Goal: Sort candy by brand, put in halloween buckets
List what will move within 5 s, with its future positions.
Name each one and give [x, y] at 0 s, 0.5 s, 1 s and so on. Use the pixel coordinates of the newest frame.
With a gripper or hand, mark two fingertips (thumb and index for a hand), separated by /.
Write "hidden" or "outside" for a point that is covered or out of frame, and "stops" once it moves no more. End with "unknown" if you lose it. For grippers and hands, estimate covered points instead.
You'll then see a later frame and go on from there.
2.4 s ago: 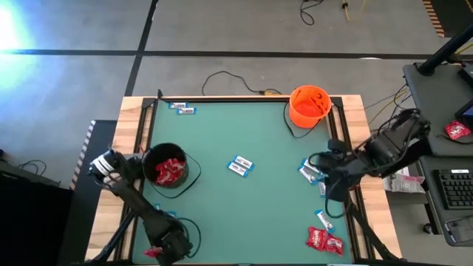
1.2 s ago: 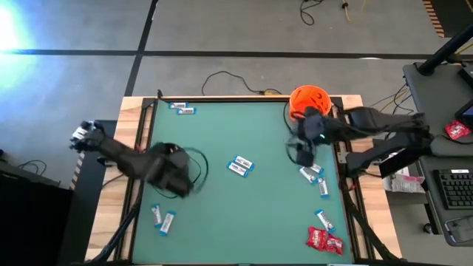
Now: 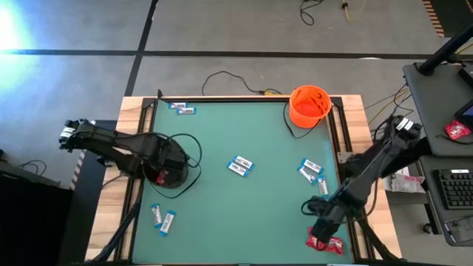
red candy packet: [316, 239] [282, 218] [248, 197] [225, 183] [226, 183] [227, 183] [226, 184] [210, 181] [197, 174] [186, 167] [174, 160]
robot's left gripper: [161, 161]/[169, 171] [199, 163]/[206, 175] [204, 189]/[207, 205] [218, 178]/[224, 191] [226, 174]/[227, 189] [227, 176]/[228, 190] [225, 180]/[227, 191] [217, 181]/[218, 184] [169, 153]/[171, 156] [164, 158]/[172, 162] [179, 152]/[188, 163]
robot's right gripper: [320, 233]/[325, 226] [309, 241]/[315, 233] [251, 199]/[256, 193] [252, 205]/[256, 195] [265, 211]/[271, 200] [277, 211]/[287, 196] [276, 210]/[287, 195] [271, 212]/[281, 196] [265, 200]/[276, 185] [264, 199]/[276, 185] [281, 228]/[292, 214]

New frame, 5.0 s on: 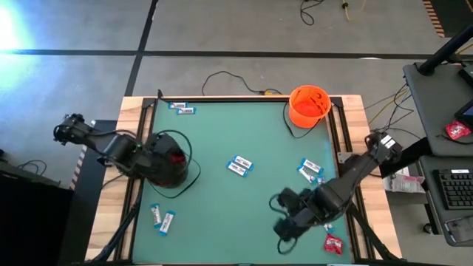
red candy packet: [333, 245] [333, 245] [333, 246] [320, 246] [260, 228] [230, 217] [226, 211] [226, 207] [216, 198] [171, 163] [172, 166]
robot's left gripper: [179, 152]/[188, 163] [198, 169]/[202, 185] [197, 173]/[200, 189] [180, 164]/[185, 180] [188, 187]/[189, 202] [207, 195]/[206, 210] [225, 199]/[224, 212] [229, 201]/[229, 206] [222, 196]/[222, 197] [165, 160]/[165, 161] [165, 165]/[168, 168]
robot's right gripper: [281, 228]/[292, 214] [328, 260]/[336, 242] [334, 255]/[338, 241] [325, 257]/[328, 250] [253, 224]/[254, 223] [228, 218]/[228, 217] [224, 210]/[224, 210] [225, 207]/[225, 206] [234, 216]/[237, 206] [248, 203]/[252, 190] [243, 198]/[249, 186]

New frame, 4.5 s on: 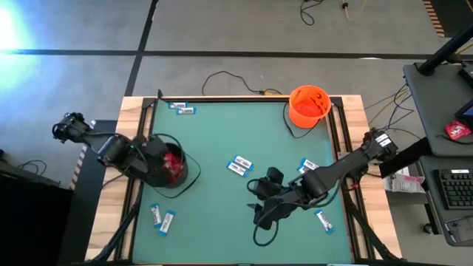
blue and white candy bar: [243, 163] [243, 163] [243, 162] [242, 162] [242, 161] [244, 161] [245, 161] hidden hidden [305, 112] hidden
robot's left gripper: [165, 160]/[165, 161] [165, 165]/[168, 168] [167, 161]/[172, 175] [164, 160]/[170, 172] [161, 160]/[166, 170] [163, 149]/[169, 159] [172, 139]/[179, 148] [199, 107]/[204, 112] [210, 96]/[210, 96] [193, 98]/[193, 98] [210, 117]/[210, 117]
robot's right gripper: [248, 203]/[252, 190] [243, 198]/[249, 186] [241, 170]/[247, 162] [241, 163]/[245, 155] [236, 164]/[240, 156] [241, 165]/[243, 161] [244, 151]/[246, 146] [300, 97]/[304, 94] [305, 99]/[310, 97] [295, 96]/[303, 92] [254, 143]/[259, 135]

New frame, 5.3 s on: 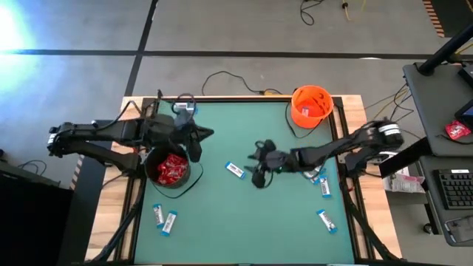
blue and white candy bar: [235, 170] [234, 170] [233, 170] [234, 168] [243, 154] hidden hidden [299, 110] stops
robot's left gripper: [213, 131]/[213, 131] [206, 165]/[206, 165] [191, 185]/[191, 185] [187, 183]/[187, 183] [185, 166]/[185, 166] [195, 119]/[195, 119] [187, 111]/[187, 111] [182, 105]/[184, 105] [183, 107]/[184, 106] [175, 105]/[177, 104] [176, 106]/[179, 104]
robot's right gripper: [244, 165]/[247, 157] [233, 175]/[237, 166] [227, 173]/[232, 164] [229, 172]/[232, 167] [234, 156]/[236, 152] [289, 103]/[294, 101] [301, 100]/[307, 98] [299, 94]/[310, 90] [297, 77]/[310, 74] [292, 81]/[306, 76] [285, 88]/[299, 81]

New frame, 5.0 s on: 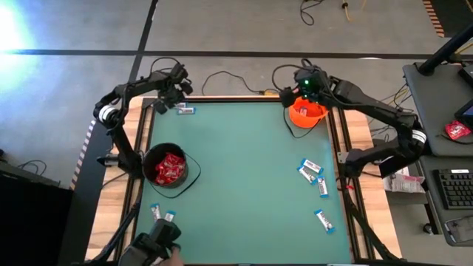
blue and white candy bar: [186, 111] [186, 111] [187, 110] [189, 112] [192, 116] [197, 120] [197, 120] [197, 120] [197, 122] [197, 122] [201, 123]
blue and white candy bar: [178, 105] [178, 105] [178, 105] [178, 106] [178, 106] [178, 106] [178, 106] [182, 108] [223, 129] [226, 132] [228, 132]
human hand: [176, 248]/[164, 253] [181, 238]/[171, 244] [182, 235]/[173, 241] [185, 237]/[175, 243] [183, 241]/[172, 247] [178, 245]/[165, 250] [176, 249]/[162, 253] [183, 256]/[169, 258] outside outside outside
robot's left gripper: [176, 106]/[179, 104] [182, 109]/[184, 103] [183, 110]/[184, 104] [183, 112]/[184, 106] [190, 118]/[192, 113] [175, 102]/[179, 98] [175, 105]/[175, 105] [184, 107]/[184, 107] [219, 123]/[219, 123] [196, 113]/[196, 113] [196, 127]/[196, 127]
robot's right gripper: [285, 88]/[299, 81] [281, 92]/[294, 85] [280, 93]/[294, 87] [280, 94]/[293, 87] [280, 95]/[293, 87] [281, 103]/[293, 95] [280, 104]/[290, 99] [279, 106]/[288, 102] [279, 115]/[286, 110] [276, 137]/[283, 129] [274, 147]/[280, 140]

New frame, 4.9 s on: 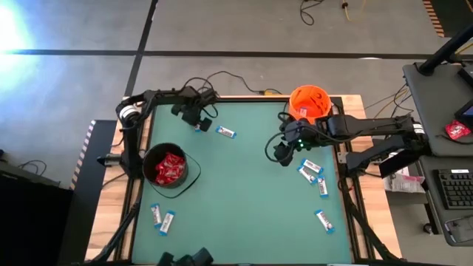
red candy packet: [169, 171] [177, 171] [180, 171] [174, 172] [168, 173] stops
red candy packet: [174, 164] [182, 164] [185, 164] [179, 165] [173, 166] stops
red candy packet: [171, 168] [179, 168] [182, 168] [176, 169] [170, 170] stops
blue and white candy bar: [303, 112] [310, 112] [313, 112] [308, 112] [302, 112] stops
blue and white candy bar: [299, 110] [307, 111] [310, 111] [304, 111] [299, 111] stops
blue and white candy bar: [197, 122] [217, 128] [222, 127] [214, 124] [209, 124] stops
blue and white candy bar: [226, 132] [235, 132] [238, 132] [233, 132] [228, 132] [225, 134] [226, 136] [227, 139] [228, 142] [228, 144] hidden
blue and white candy bar: [157, 216] [165, 216] [168, 216] [162, 216] [156, 216] stops
blue and white candy bar: [167, 223] [175, 223] [178, 223] [172, 224] [166, 224] stops
blue and white candy bar: [312, 166] [320, 167] [323, 167] [317, 167] [311, 167] stops
blue and white candy bar: [307, 174] [315, 175] [318, 175] [312, 175] [305, 175] stops
black bucket: [166, 166] [174, 166] [177, 166] [170, 167] [164, 168] stops
orange pumpkin bucket: [310, 106] [317, 107] [319, 107] [314, 107] [308, 106] stops
green mat: [242, 180] [250, 180] [253, 180] [248, 180] [242, 180] stops
robot's left gripper: [192, 125]/[192, 125] [219, 137]/[219, 137] [205, 139]/[205, 139] [195, 144]/[195, 144] [188, 143]/[188, 143] [190, 141]/[190, 141] [191, 140]/[191, 140] [191, 141]/[191, 141] [189, 140]/[189, 140] [187, 142]/[187, 142] [193, 138]/[193, 138]
robot's right gripper: [274, 147]/[281, 139] [262, 151]/[268, 143] [236, 142]/[241, 133] [231, 137]/[237, 126] [232, 135]/[236, 127] [230, 150]/[232, 143] [227, 145]/[236, 136] [221, 139]/[231, 132] [227, 141]/[230, 138] [230, 138]/[233, 135] [296, 104]/[301, 102]

